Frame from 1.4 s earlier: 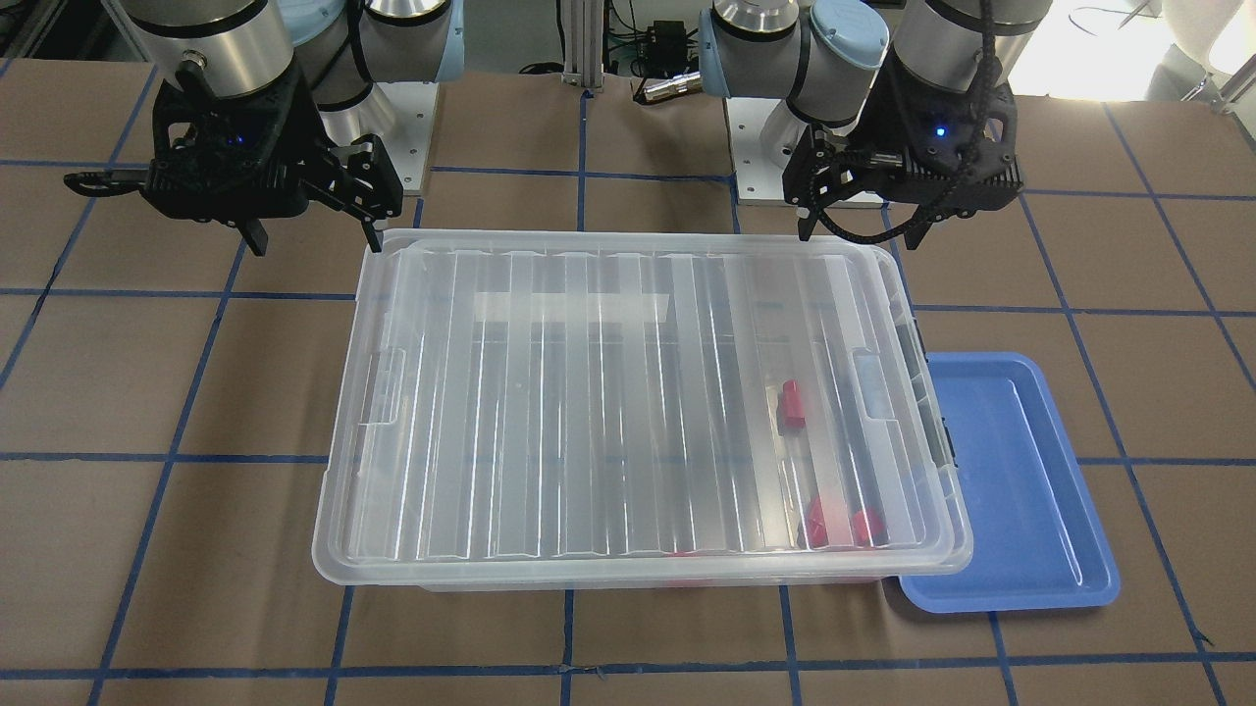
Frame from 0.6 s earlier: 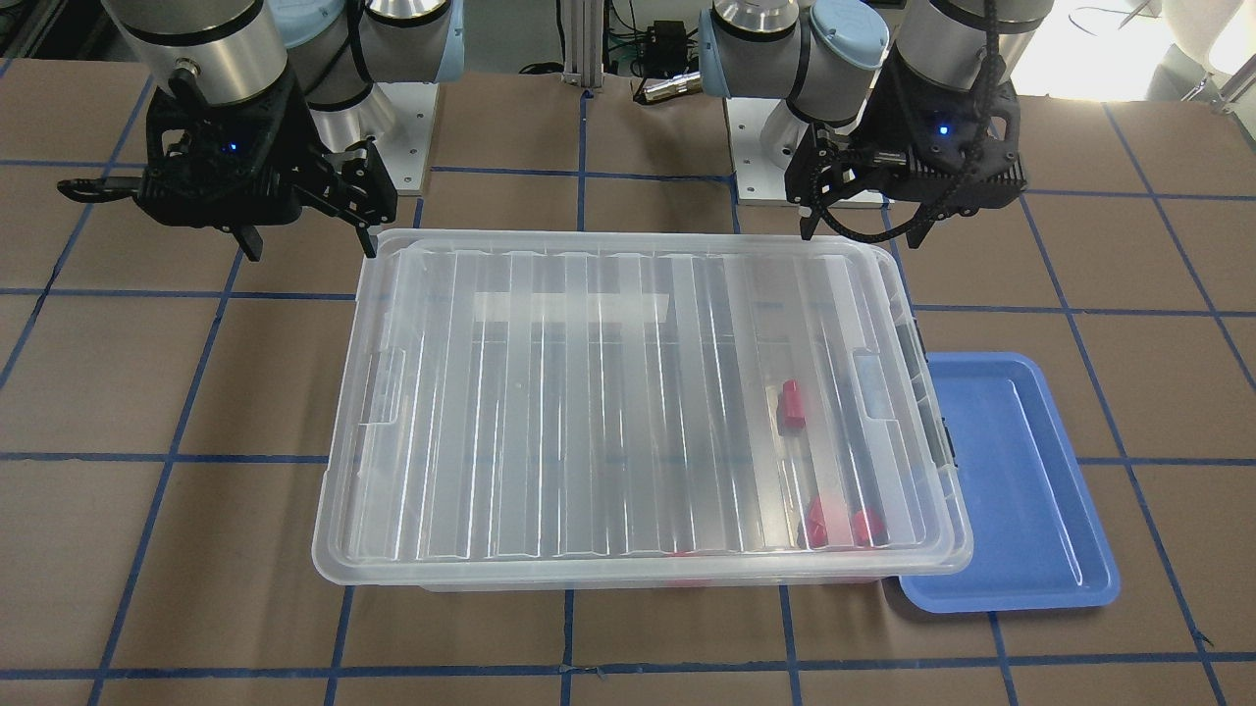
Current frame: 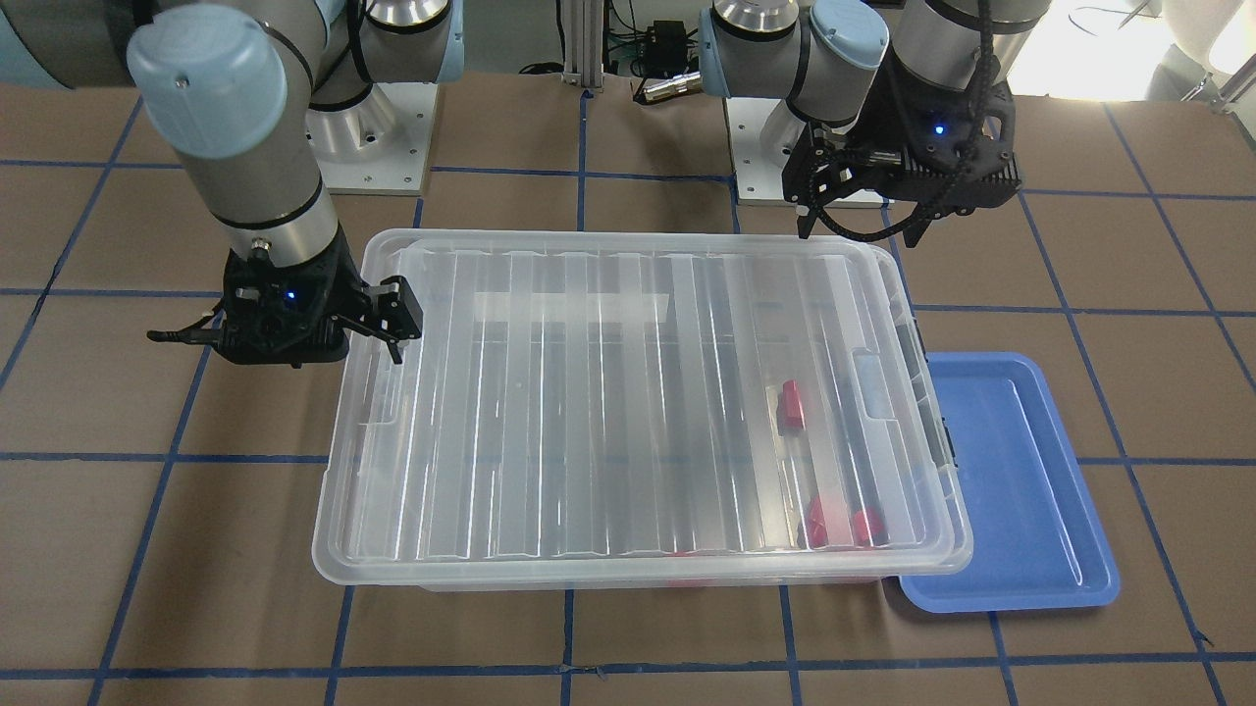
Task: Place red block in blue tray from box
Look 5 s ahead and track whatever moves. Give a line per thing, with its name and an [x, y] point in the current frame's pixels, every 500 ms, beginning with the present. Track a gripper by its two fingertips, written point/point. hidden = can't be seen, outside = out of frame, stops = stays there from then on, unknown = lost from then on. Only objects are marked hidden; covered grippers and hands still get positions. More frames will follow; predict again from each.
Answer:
clear plastic box lid: [638, 404] [614, 404] [590, 404] [562, 404] [515, 401] [468, 398] [434, 396] stops
robot's left gripper: [902, 242]/[808, 233] [902, 240]/[807, 232] [903, 240]/[809, 231] [903, 240]/[809, 231] [903, 240]/[808, 231] [902, 241]/[808, 232] [901, 243]/[808, 234] [901, 253]/[807, 244] [886, 287]/[798, 280] [866, 345]/[784, 337] [861, 365]/[786, 359]
robot's right gripper: [395, 353]/[303, 356] [395, 393]/[307, 396] [355, 400]/[266, 397] [296, 403]/[205, 397] [208, 388]/[116, 382] [174, 385]/[81, 375] [163, 375]/[65, 364] [176, 314]/[62, 305] [310, 255]/[207, 256] [313, 230]/[211, 227] [298, 245]/[190, 238]

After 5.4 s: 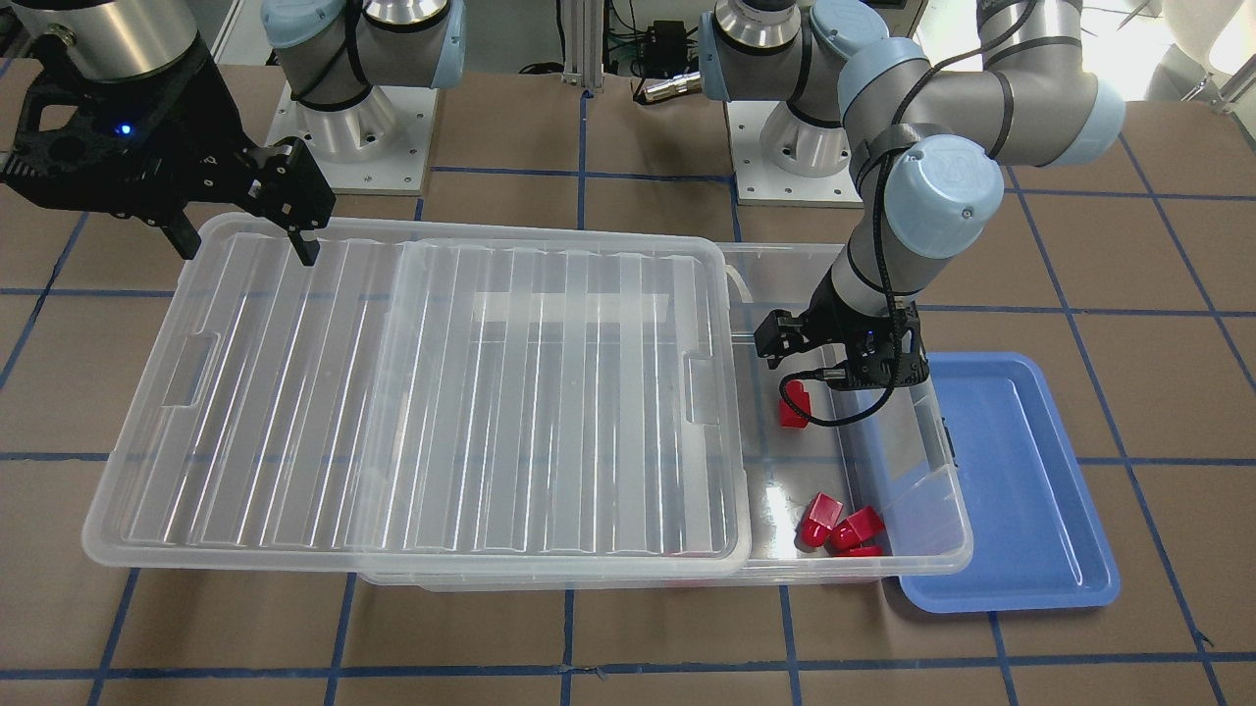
red block: [793, 404] [793, 404] [793, 404] [793, 404] [798, 406] [804, 409] [810, 412] [895, 399] [980, 386] [999, 408] [990, 444]
robot's left gripper: [843, 364]/[772, 368] [828, 381]/[760, 384] [834, 386]/[767, 390] [823, 390]/[759, 396] [817, 405]/[756, 411] [800, 416]/[770, 418] [817, 416]/[791, 418] [867, 370]/[838, 372] [984, 373]/[956, 372] [1003, 432]/[977, 428] [1000, 467]/[976, 463]

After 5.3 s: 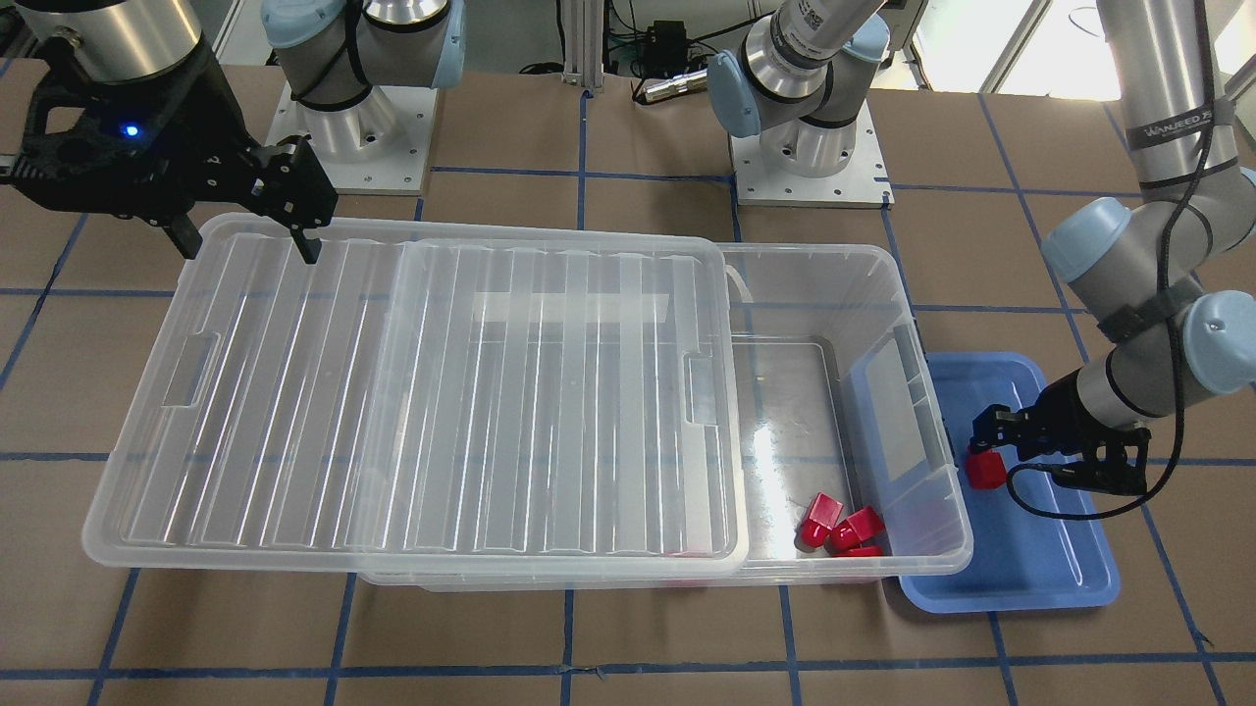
clear plastic box lid: [434, 396] [434, 396] [434, 396] [437, 396] [456, 398] [482, 400] [542, 403] [594, 404] [633, 404] [644, 404] [644, 404]
robot's left gripper: [1010, 464]/[974, 458] [1027, 418]/[951, 404] [932, 325]/[838, 315] [880, 270]/[784, 260] [907, 260]/[812, 252] stops
robot's right gripper: [310, 254]/[201, 250] [148, 254]/[37, 247] [80, 290]/outside [116, 335]/[28, 328] [143, 341]/[59, 333] [202, 352]/[117, 348] [253, 362]/[166, 357] [314, 370]/[228, 364] [347, 371]/[261, 368] [341, 336]/[243, 335] [360, 261]/[251, 262]

